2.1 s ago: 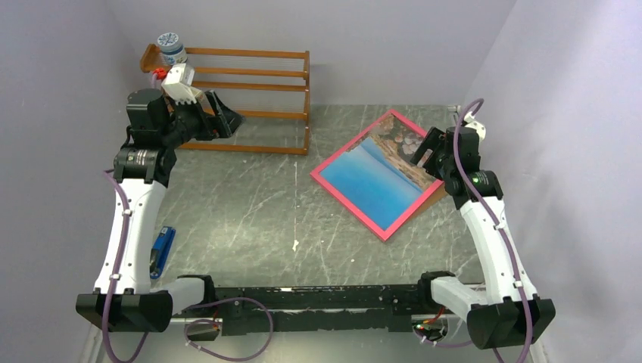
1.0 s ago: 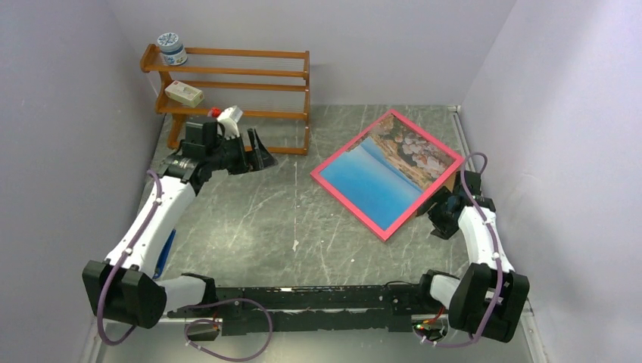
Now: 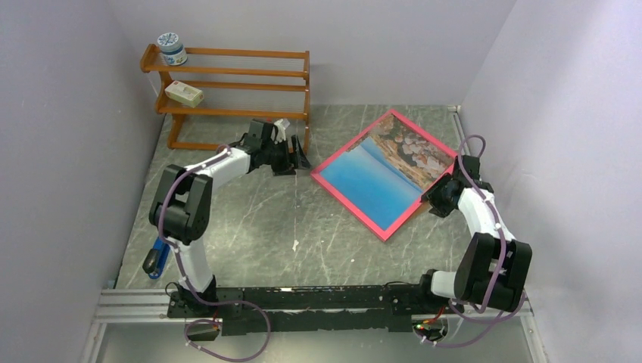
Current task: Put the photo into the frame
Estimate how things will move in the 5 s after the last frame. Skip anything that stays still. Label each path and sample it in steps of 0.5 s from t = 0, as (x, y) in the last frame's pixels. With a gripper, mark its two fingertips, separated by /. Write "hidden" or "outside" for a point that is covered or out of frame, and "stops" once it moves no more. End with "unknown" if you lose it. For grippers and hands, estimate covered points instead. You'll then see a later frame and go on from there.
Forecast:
robot's left gripper: (296, 173)/(312, 168) (307, 172)/(323, 171) (315, 175)/(328, 175) (312, 191)/(325, 190) (289, 194)/(302, 191) (275, 201)/(289, 196) stops
robot's right gripper: (422, 201)/(430, 210) (388, 183)/(401, 193) (383, 195)/(398, 205) (404, 202)/(421, 210) (333, 184)/(357, 184) (324, 183)/(349, 180) (331, 186)/(353, 183) (345, 189)/(365, 187) (334, 177)/(348, 180) (333, 182)/(344, 186) (333, 182)/(337, 184)

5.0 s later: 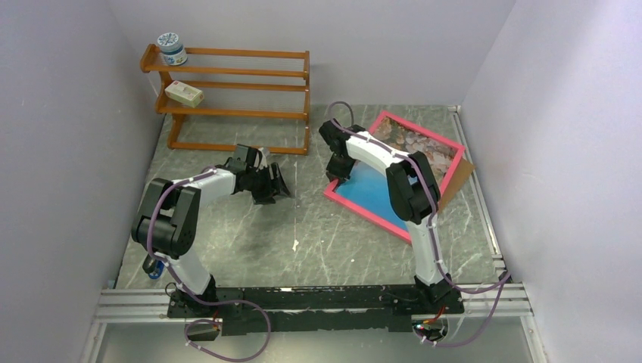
pink wooden picture frame: (394, 180) (389, 169) (381, 164) (374, 163) (372, 159) (369, 151) (362, 143) (354, 137) (341, 130) (324, 124) (319, 126)
robot's left gripper: (275, 201)/(290, 195) (283, 186)/(300, 179) (299, 177)/(311, 170) (314, 177)/(319, 173) (318, 177)/(319, 175) (312, 162)/(314, 161) (307, 147)/(310, 147) (301, 135)/(305, 135) (293, 128)/(297, 130) (281, 125)/(286, 127) (271, 124)/(276, 127)
robot's right gripper: (334, 182)/(338, 184) (330, 167)/(334, 170) (322, 163)/(326, 167) (317, 164)/(320, 168) (317, 162)/(325, 169) (347, 151)/(361, 164) (394, 195)/(410, 209) (391, 208)/(405, 219) (386, 208)/(405, 220) (388, 199)/(409, 212) (389, 205)/(409, 216)

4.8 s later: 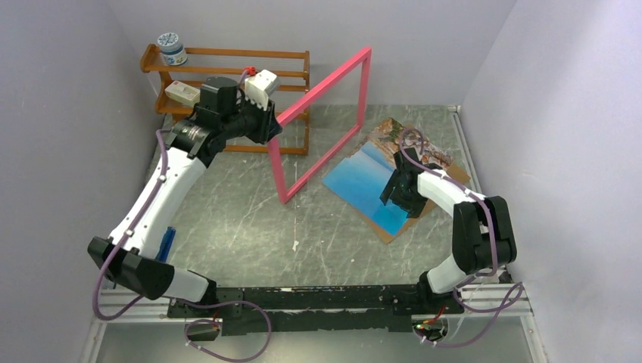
pink wooden picture frame: (321, 124) (314, 130) (317, 133) (324, 134) (337, 129) (349, 114) (358, 99) (353, 106) (330, 128) (310, 140) (309, 165)
robot's left gripper: (276, 125)/(281, 128) (268, 134)/(273, 137) (269, 141)/(274, 145) (275, 144)/(279, 148) (281, 148)/(291, 155) (269, 141)/(287, 149) (251, 142)/(278, 146) (252, 148)/(278, 146) (291, 166)/(309, 157) (301, 164)/(317, 157) (294, 179)/(299, 177)
robot's right gripper: (387, 204)/(408, 215) (376, 171)/(396, 184) (329, 91)/(343, 114) (327, 95)/(330, 104) (346, 90)/(348, 97) (354, 76)/(356, 82) (353, 64)/(355, 70) (346, 75)/(346, 79) (313, 99)/(313, 103) (293, 103)/(293, 107) (308, 122)/(308, 127)

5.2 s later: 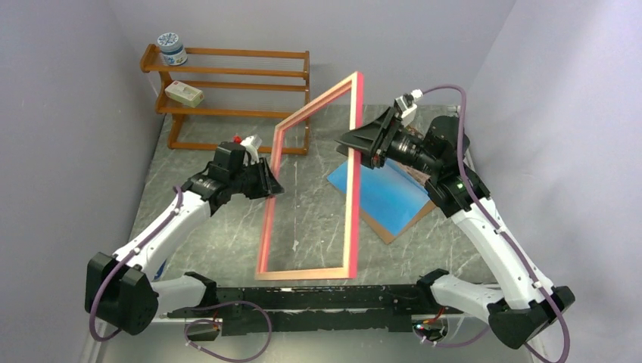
pink wooden picture frame: (311, 185) (307, 206) (292, 220) (278, 222) (274, 210) stops
robot's left gripper: (277, 191)/(283, 190) (259, 205)/(265, 203) (236, 214)/(242, 212) (224, 222)/(230, 220) (223, 208)/(229, 206) (223, 203)/(229, 201) (213, 204)/(225, 199) (202, 189)/(227, 179) (274, 170)/(295, 166) (346, 176)/(360, 176) (360, 188)/(372, 189)
robot's right gripper: (334, 137)/(337, 146) (344, 171)/(350, 178) (331, 197)/(336, 201) (316, 207)/(321, 210) (312, 197)/(317, 199) (305, 189)/(317, 194) (315, 198)/(333, 203) (367, 171)/(385, 181) (423, 203)/(443, 223) (422, 217)/(437, 238) (411, 212)/(424, 232)

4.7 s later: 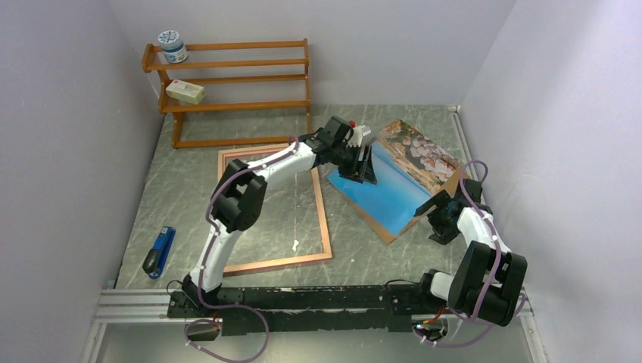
pink wooden picture frame: (273, 207) (273, 207) (273, 207) (273, 207) (262, 209) (261, 209) (259, 209) stops
robot's left gripper: (363, 181)/(375, 182) (354, 186)/(366, 189) (347, 181)/(361, 185) (345, 175)/(358, 179) (340, 173)/(353, 177) (339, 173)/(353, 177) (340, 176)/(352, 178) (343, 183)/(354, 184) stops
robot's right gripper: (416, 215)/(431, 236) (410, 212)/(423, 231) (426, 217)/(442, 237) (414, 207)/(427, 228) (401, 213)/(409, 230) (403, 214)/(414, 233) (395, 215)/(403, 234) (391, 223)/(395, 237) (391, 220)/(394, 231) (393, 204)/(397, 216) (396, 194)/(396, 194)

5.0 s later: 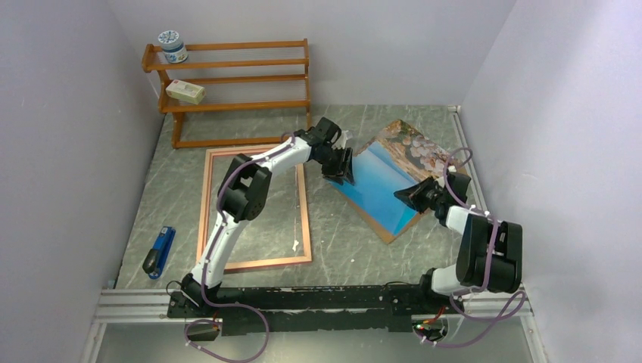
pink wooden picture frame: (255, 209) (255, 209) (263, 209) (276, 207) stops
clear plastic sheet: (395, 171) (397, 155) (393, 142) (389, 139) (367, 135) (298, 121) (254, 149) (260, 188) (275, 204) stops
robot's left gripper: (342, 184)/(352, 184) (298, 167)/(316, 163) (306, 195)/(319, 192) (324, 201)/(335, 197) (301, 188)/(313, 184) (184, 174)/(203, 163) (157, 208)/(176, 191) (186, 209)/(202, 190) (216, 210)/(227, 192) (224, 204)/(233, 191) (223, 205)/(232, 192)
robot's right gripper: (396, 193)/(396, 193) (416, 163)/(416, 163) (416, 140)/(416, 140) (408, 143)/(408, 143) (398, 144)/(398, 144) (315, 137)/(315, 137) (269, 150)/(269, 150) (296, 205)/(296, 205) (294, 198)/(304, 206) (292, 186)/(300, 194) (295, 186)/(295, 186)

